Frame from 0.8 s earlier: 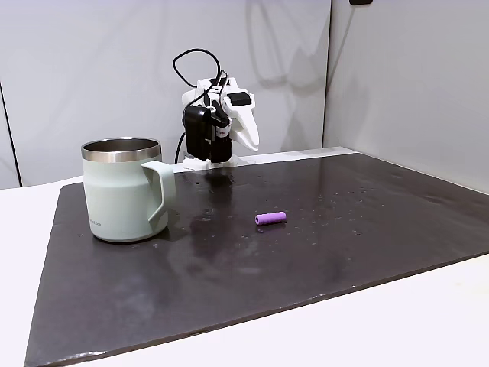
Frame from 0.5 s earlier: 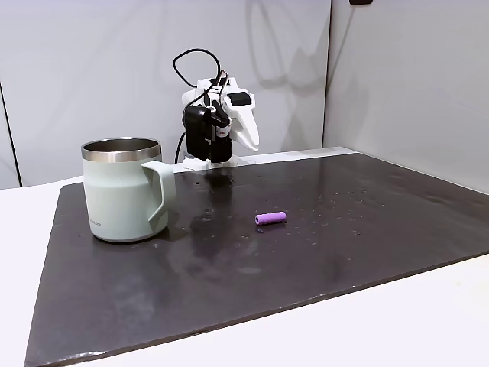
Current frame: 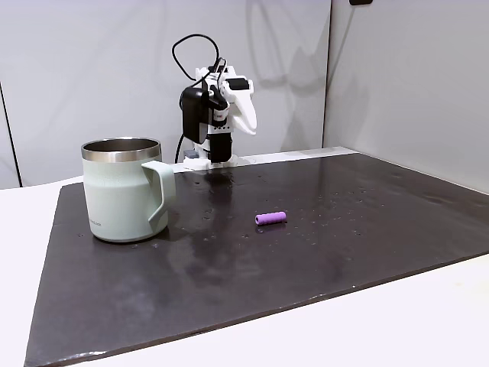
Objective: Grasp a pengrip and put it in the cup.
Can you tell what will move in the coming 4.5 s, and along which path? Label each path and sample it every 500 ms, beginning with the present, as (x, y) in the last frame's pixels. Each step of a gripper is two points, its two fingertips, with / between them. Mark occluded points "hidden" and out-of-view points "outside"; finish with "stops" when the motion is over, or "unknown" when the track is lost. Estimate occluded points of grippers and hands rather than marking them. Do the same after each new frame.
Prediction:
purple pen grip: (270, 219) (270, 219) (270, 219) (270, 219) (270, 219) (270, 217) (269, 181) (256, 131) (185, 108) (128, 89)
white robot gripper: (255, 130)/(253, 134) (264, 93)/(262, 98) (268, 123)/(262, 126) (271, 154)/(261, 153) (274, 196)/(261, 190) (269, 218)/(259, 211) (264, 186)/(258, 180) (248, 134)/(244, 129) (176, 109)/(177, 107) (118, 90)/(124, 89)

